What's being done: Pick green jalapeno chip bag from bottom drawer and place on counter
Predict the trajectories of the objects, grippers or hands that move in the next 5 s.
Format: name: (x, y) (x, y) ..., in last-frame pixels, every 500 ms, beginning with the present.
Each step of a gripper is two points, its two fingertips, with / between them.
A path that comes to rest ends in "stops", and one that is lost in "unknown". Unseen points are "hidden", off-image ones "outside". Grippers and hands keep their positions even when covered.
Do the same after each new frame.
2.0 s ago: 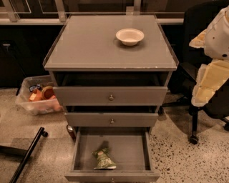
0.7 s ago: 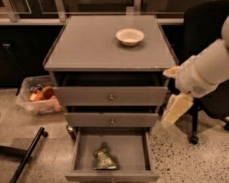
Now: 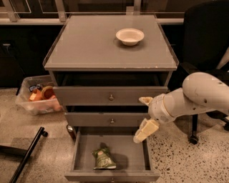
white robot gripper with yellow fingers: (139, 99)/(136, 141) (137, 102)/(133, 144) (131, 112)/(128, 153) (128, 122)/(124, 160) (122, 128)/(120, 162) (114, 132)/(116, 165) (106, 136)/(113, 167) (105, 136)/(113, 167) (104, 137)/(115, 167) (104, 138)/(119, 166) (104, 140)/(123, 164)

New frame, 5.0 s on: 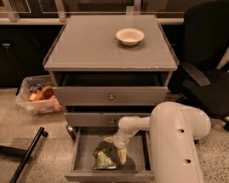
green jalapeno chip bag: (104, 159) (104, 159) (104, 159) (104, 159) (103, 159) (103, 159) (104, 159) (104, 159) (106, 159) (108, 159) (111, 158)
white robot gripper with yellow fingers: (104, 140)/(123, 164) (103, 140)/(125, 160) (102, 141)/(126, 160) (100, 144)/(124, 160) (95, 148)/(121, 160) (94, 151)/(120, 159) (94, 154)/(120, 159) (96, 155)/(120, 160) (100, 155)/(118, 158) (104, 155)/(116, 156) (106, 153)/(117, 155)

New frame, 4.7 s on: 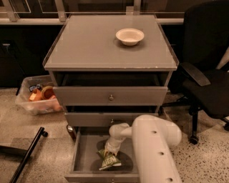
green jalapeno chip bag: (109, 159) (111, 158) (114, 152) (117, 144) (118, 129) (119, 129) (119, 116) (118, 98) (116, 81) (114, 69) (112, 64)
white robot gripper with yellow fingers: (105, 155)/(115, 156) (107, 152)/(118, 155) (109, 146)/(121, 149) (112, 137)/(124, 141) (113, 121)/(126, 126) (114, 120)/(127, 125) (113, 108)/(128, 114) (112, 90)/(129, 97) (112, 73)/(129, 83) (112, 60)/(128, 72) (111, 55)/(126, 67)

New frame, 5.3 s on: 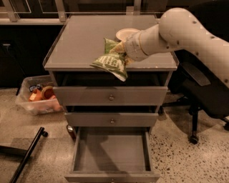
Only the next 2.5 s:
green jalapeno chip bag: (111, 60) (104, 53) (97, 49) (94, 47) (90, 46) (88, 45)
white robot gripper with yellow fingers: (110, 52)/(125, 64) (104, 45)/(117, 58) (97, 41)/(108, 54) (90, 33)/(106, 55) (83, 26)/(103, 56) (79, 21)/(101, 57)

